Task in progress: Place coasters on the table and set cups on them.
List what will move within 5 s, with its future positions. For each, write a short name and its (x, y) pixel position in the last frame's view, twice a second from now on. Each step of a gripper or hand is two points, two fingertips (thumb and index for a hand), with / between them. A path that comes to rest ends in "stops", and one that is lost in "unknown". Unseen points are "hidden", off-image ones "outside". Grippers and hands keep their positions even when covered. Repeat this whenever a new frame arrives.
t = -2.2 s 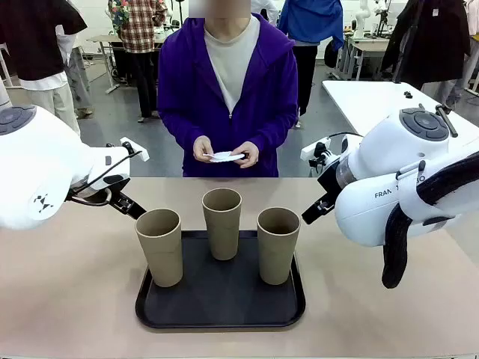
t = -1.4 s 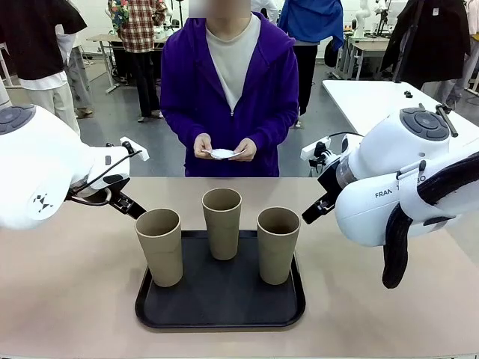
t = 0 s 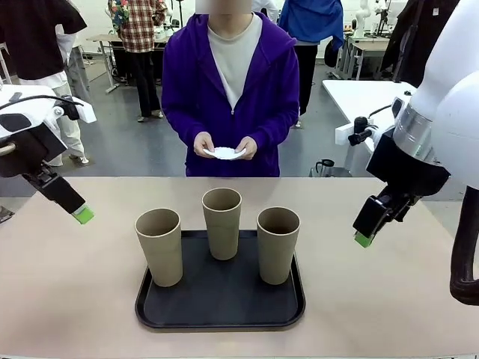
white scalloped coaster: (219, 153) (218, 152) (217, 152) (217, 153) (217, 153) (216, 154) (193, 155) (140, 171) (89, 212) stops
hand on the left: (213, 150)/(213, 156) (212, 150)/(212, 156) (211, 150)/(212, 156) (211, 151)/(212, 156) (211, 151)/(211, 157) (209, 153)/(210, 158) (184, 154)/(186, 159) (132, 168)/(128, 170) (87, 205)/(73, 200) (85, 209)/(69, 203) (190, 161)/(186, 168)
hand on the right: (236, 151)/(237, 157) (234, 150)/(233, 157) (234, 151)/(231, 157) (233, 151)/(230, 158) (233, 152)/(230, 158) (232, 152)/(228, 159) (232, 153)/(227, 159) (235, 154)/(230, 159) (240, 154)/(236, 159) (241, 153)/(236, 158) (233, 152)/(228, 158)
robot's left gripper: (89, 220)/(67, 200) (92, 212)/(70, 197) (33, 152)/(40, 176) outside/(6, 184) (20, 172)/(26, 210) (19, 180)/(21, 217) stops
robot's right gripper: (393, 219)/(361, 241) (386, 217)/(353, 233) (445, 195)/(441, 169) (471, 184)/outside (452, 219)/(472, 179) (445, 229)/(461, 190) stops

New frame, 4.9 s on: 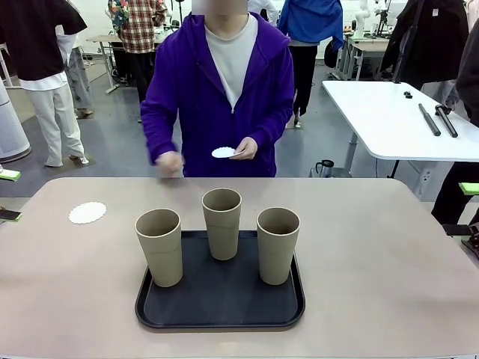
white scalloped coaster: (228, 153) (215, 153) (207, 153) (209, 154) (216, 154) (225, 154) (227, 153) stops
white scalloped coaster: (224, 153) (209, 152) (200, 151) (201, 153) (208, 154) (216, 154) (219, 152) stops
hand on the left: (177, 166)/(171, 173) (212, 150)/(209, 158) (202, 150)/(201, 158) (203, 151)/(202, 159) (210, 152)/(208, 159) (217, 152)/(215, 159) (219, 150)/(217, 158) stops
hand on the right: (235, 153)/(230, 158) (222, 151)/(218, 157) (213, 152)/(209, 157) (214, 152)/(211, 158) (222, 152)/(221, 158) (229, 152)/(231, 158) (231, 150)/(233, 156) (233, 148)/(234, 155) stops
robot's left gripper: (19, 180)/(22, 217) (19, 180)/(22, 216) (30, 169)/(28, 183) (83, 208)/(78, 184) (90, 215)/(85, 187) (96, 201)/(102, 176) (101, 202)/(123, 180) (111, 228)/(131, 203) (122, 240)/(139, 216) (121, 239)/(137, 214) (118, 244)/(140, 221)

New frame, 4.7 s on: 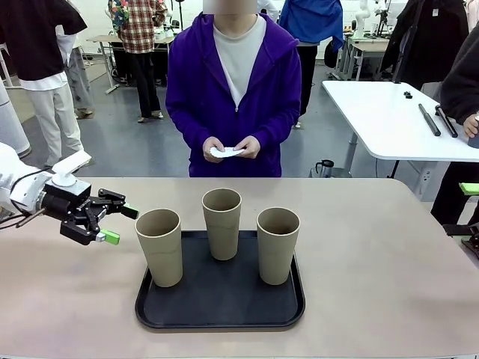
tall beige cup: (161, 247) (161, 247) (161, 247) (161, 247) (161, 247) (163, 249) (164, 250) (159, 211) (151, 158) (148, 142) (85, 120)
robot's left gripper: (121, 240)/(139, 216) (117, 246)/(139, 223) (127, 252)/(148, 230) (136, 257)/(158, 234) (147, 263)/(170, 239) (159, 269)/(180, 247) (173, 262)/(177, 258) (161, 248)/(181, 225) (151, 163)/(169, 142) (152, 164)/(170, 144) (101, 142)/(111, 123)

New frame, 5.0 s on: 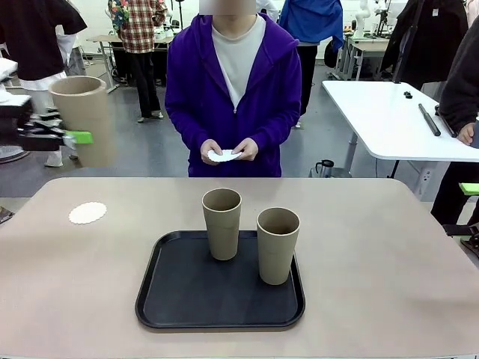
tall beige cup: (85, 120) (43, 114) (44, 114) (44, 114) (55, 133) (67, 153) (70, 169) (72, 178) (74, 184) (74, 187) (75, 189)
robot's left gripper: (101, 142)/(111, 123) (56, 126)/(57, 114) (56, 122)/(53, 114) (57, 123)/(54, 114) (67, 138)/(66, 130) (78, 163)/(78, 154) (80, 179)/(82, 168) (78, 189)/(83, 178) (80, 195)/(86, 183) (81, 198)/(86, 185) (81, 201)/(87, 186)

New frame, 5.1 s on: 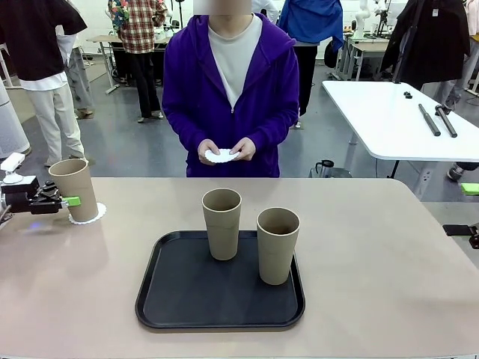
robot's left gripper: (82, 200)/(87, 186) (80, 201)/(87, 186) (79, 207)/(85, 191) (62, 209)/(69, 191) (47, 208)/(53, 190) (26, 170)/(17, 153) (22, 166)/(6, 149) (14, 171)/outside (16, 170)/(0, 151) (18, 175)/(1, 158) (19, 214)/outside

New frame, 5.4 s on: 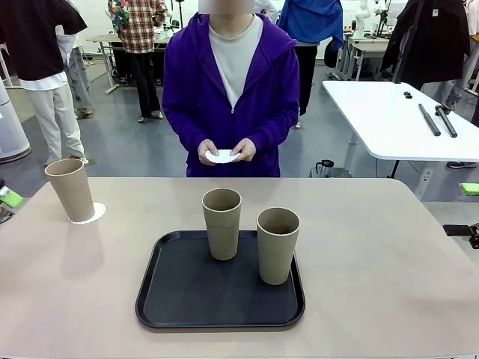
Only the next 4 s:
white scalloped coaster: (225, 156) (226, 156) (228, 156) (228, 156) (248, 164) (297, 185) (346, 206) (366, 214) (366, 215)
white scalloped coaster: (219, 156) (219, 156) (221, 156) (221, 155) (221, 155) (222, 155) (223, 155) (220, 155) (208, 155)
hand on the left: (217, 155)/(216, 162) (218, 155)/(216, 162) (220, 155)/(218, 162) (219, 155)/(218, 162) (218, 155)/(218, 161) (218, 154)/(219, 161) (218, 154)/(220, 160) (217, 154)/(216, 160) (206, 155)/(206, 161)
hand on the right: (231, 154)/(234, 160) (231, 153)/(234, 159) (233, 154)/(235, 160) (236, 153)/(237, 159) (255, 159)/(256, 165) (294, 175)/(301, 180) (334, 192)/(346, 196) (280, 169)/(283, 179) (218, 153)/(216, 162)
robot's left gripper: (19, 206)/(3, 205) outside outside outside stops

